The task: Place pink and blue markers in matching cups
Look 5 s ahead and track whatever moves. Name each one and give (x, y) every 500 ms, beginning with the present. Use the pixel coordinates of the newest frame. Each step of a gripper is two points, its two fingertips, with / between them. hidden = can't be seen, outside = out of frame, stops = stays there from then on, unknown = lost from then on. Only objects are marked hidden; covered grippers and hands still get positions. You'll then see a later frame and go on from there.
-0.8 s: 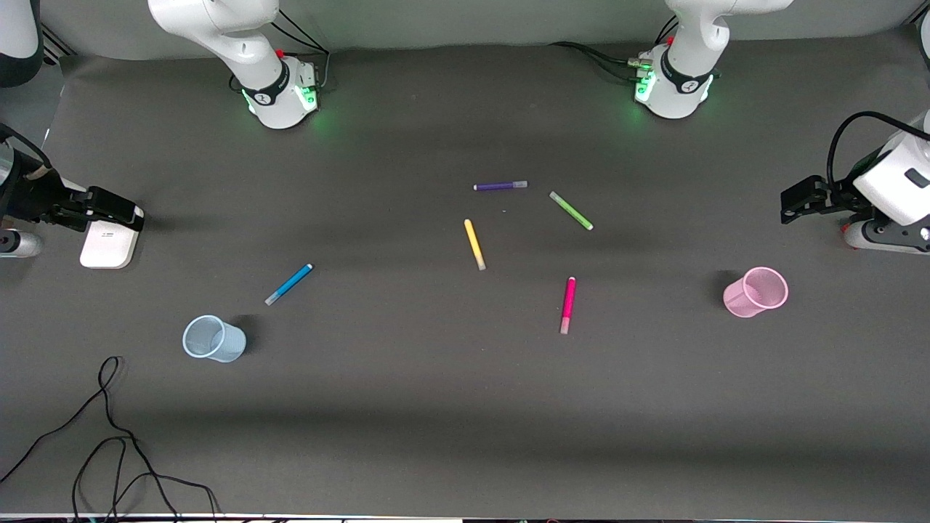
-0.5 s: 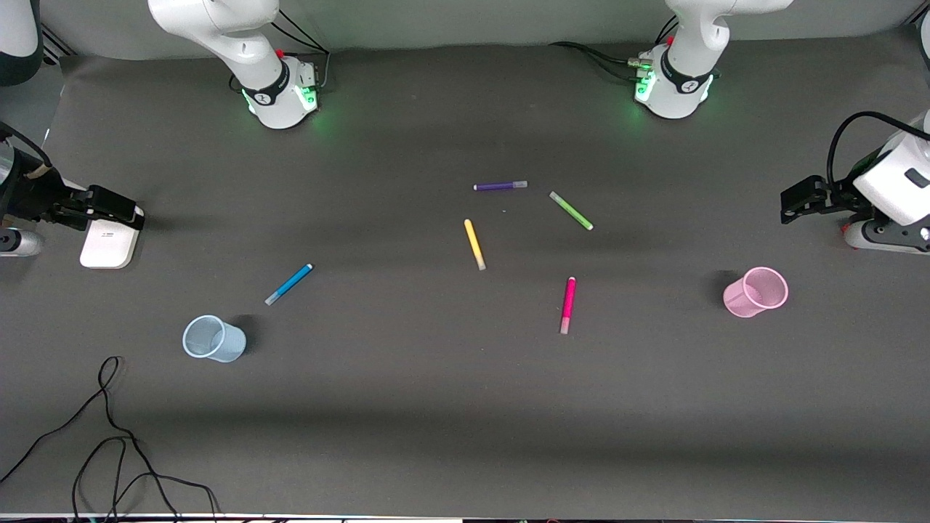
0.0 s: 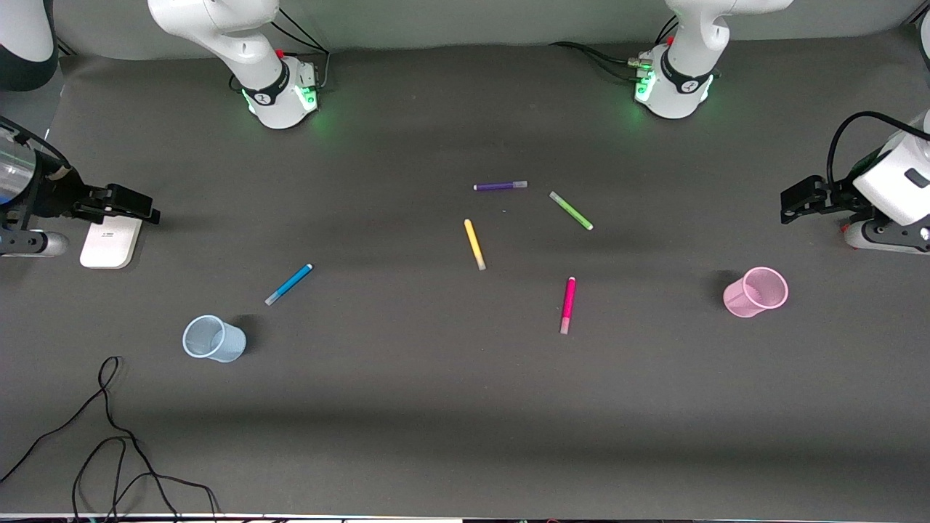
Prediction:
blue marker: (289, 285) (289, 285) (289, 285) (289, 285) (289, 285) (289, 285) (275, 285) (258, 285) (228, 286) (207, 287) (193, 301)
pink marker: (568, 305) (568, 305) (568, 305) (568, 305) (568, 305) (568, 305) (568, 305) (568, 305) (568, 305) (579, 309) (630, 316)
robot's left gripper: (785, 219)/(848, 225) (786, 219)/(850, 225) (765, 215)/(828, 224) (655, 212)/(711, 232) (600, 252)/(647, 273) (566, 275)/(606, 291) (556, 275)/(591, 291) (554, 281)/(587, 293) (563, 290)/(577, 293) (566, 293)/(573, 294) (618, 300)/(627, 300)
robot's right gripper: (105, 219)/(156, 219) (158, 218)/(197, 240) (245, 246)/(275, 273) (266, 266)/(289, 294) (278, 267)/(296, 293) (292, 269)/(302, 284) (295, 274)/(298, 279) (264, 279)/(267, 286) (234, 273)/(238, 279) (214, 274)/(220, 279) (197, 288)/(201, 293)

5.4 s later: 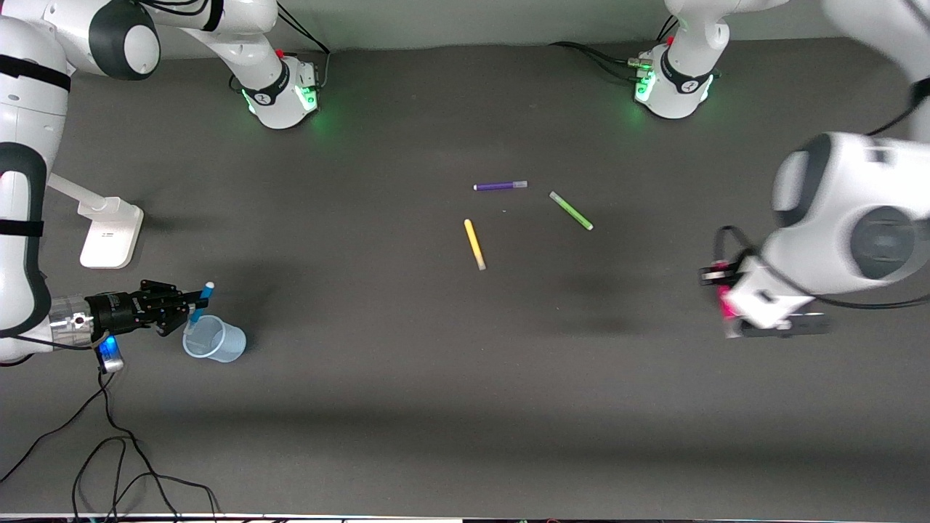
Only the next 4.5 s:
blue marker: (199, 309) (206, 314) (210, 323) (214, 338) stops
pink marker: (725, 299) (814, 259) (801, 245) (780, 253) (775, 259) (767, 271) (759, 282) (753, 291) stops
robot's left gripper: (715, 280)/(724, 279) (807, 239)/(817, 239) (802, 223)/(812, 224) (776, 232)/(785, 233) (776, 236)/(785, 237) (772, 244)/(785, 246) (778, 259)/(827, 267) (832, 239)/(891, 245) (820, 226)/(882, 234) (781, 216)/(842, 220)
robot's right gripper: (204, 296)/(207, 301) (212, 300)/(214, 305) (214, 305)/(218, 313) (197, 300)/(210, 326) (123, 286)/(155, 303) (79, 234)/(119, 246) (63, 214)/(109, 220) (99, 184)/(151, 181) (98, 196)/(148, 191) (76, 199)/(128, 197)

